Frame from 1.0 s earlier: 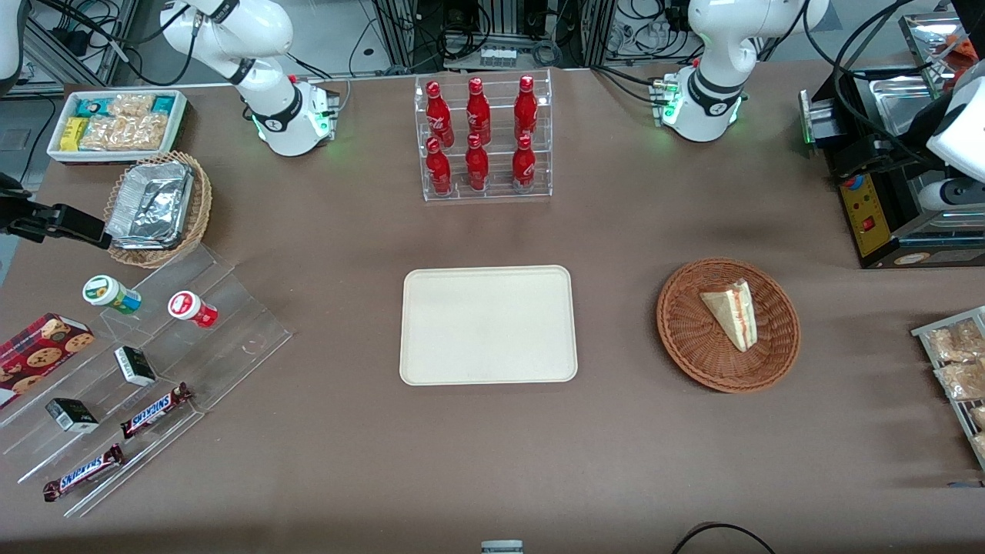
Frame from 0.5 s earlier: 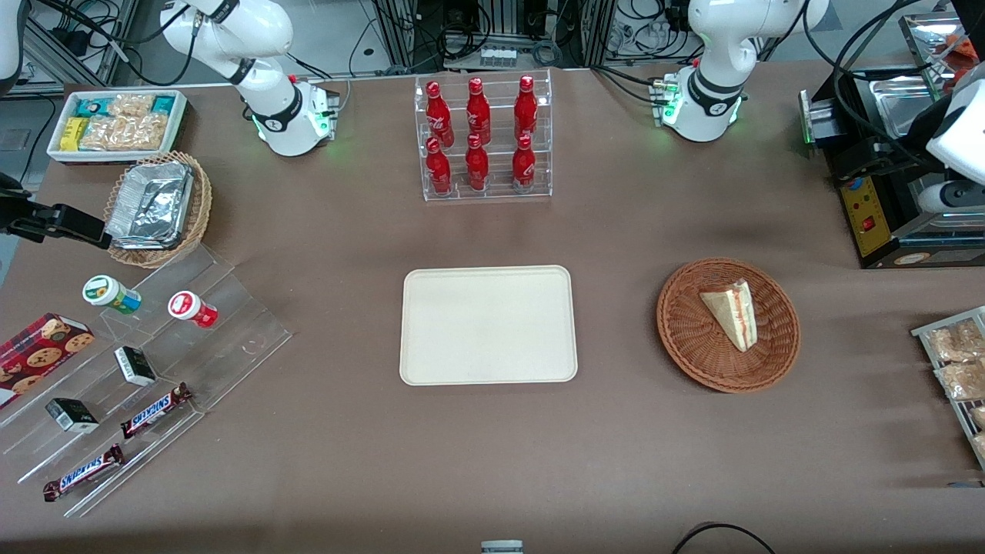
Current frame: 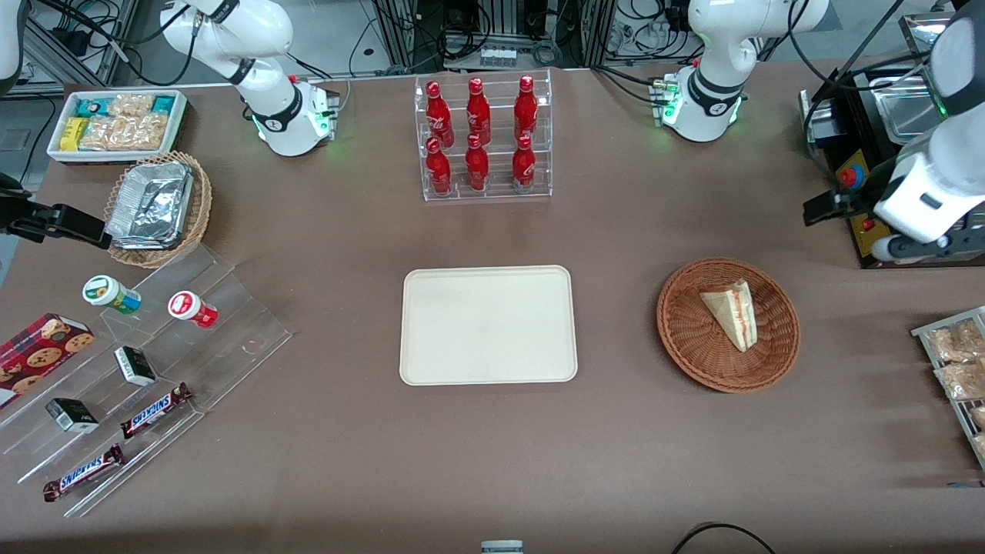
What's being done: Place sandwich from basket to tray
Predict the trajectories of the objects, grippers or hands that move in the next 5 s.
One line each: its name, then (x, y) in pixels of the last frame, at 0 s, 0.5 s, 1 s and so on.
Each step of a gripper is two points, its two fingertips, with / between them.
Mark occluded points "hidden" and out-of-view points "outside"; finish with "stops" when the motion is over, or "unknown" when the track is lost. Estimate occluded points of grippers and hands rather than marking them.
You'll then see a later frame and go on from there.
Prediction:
wrapped triangular sandwich: (733, 312) (733, 312) (733, 312) (733, 312) (733, 312) (733, 312) (736, 314) (719, 318) (654, 323) (573, 331) (532, 340)
gripper: (807, 221)/(865, 214) (783, 258)/(830, 239) (760, 273)/(804, 254) (742, 281)/(784, 264) (723, 304)/(762, 288) (717, 306)/(752, 291) (725, 300)/(737, 294) (731, 298)/(738, 295) (649, 291)/(657, 290) (566, 303)/(573, 302) (529, 318)/(536, 317)

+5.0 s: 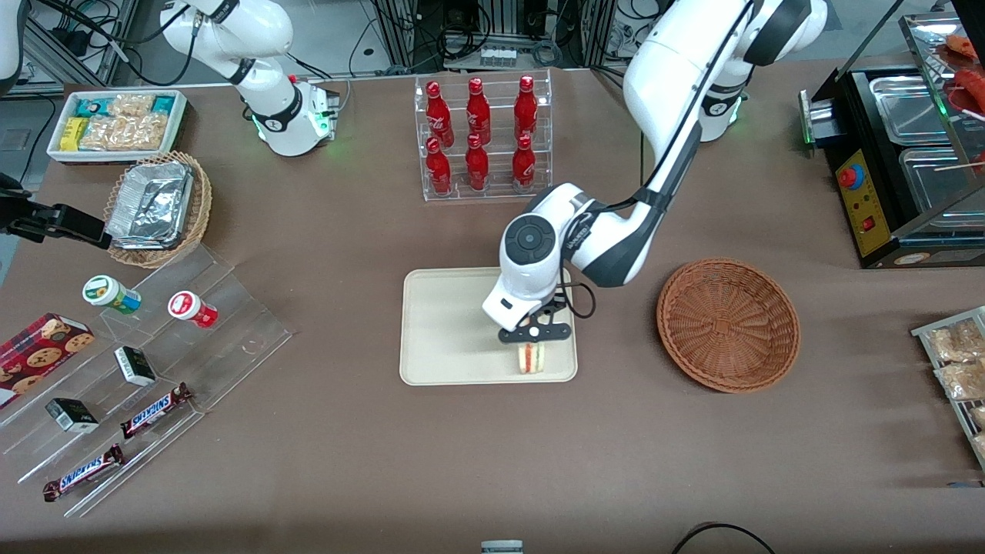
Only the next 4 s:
wrapped triangular sandwich: (531, 340) (515, 330) (510, 322) stops
gripper: (528, 318)/(535, 317) (513, 308)/(520, 308) (508, 303)/(515, 303) (496, 302)/(529, 302) (488, 305)/(529, 305) (497, 311)/(542, 309) (592, 331)/(643, 320) (706, 303)/(763, 293) (763, 255)/(820, 242)

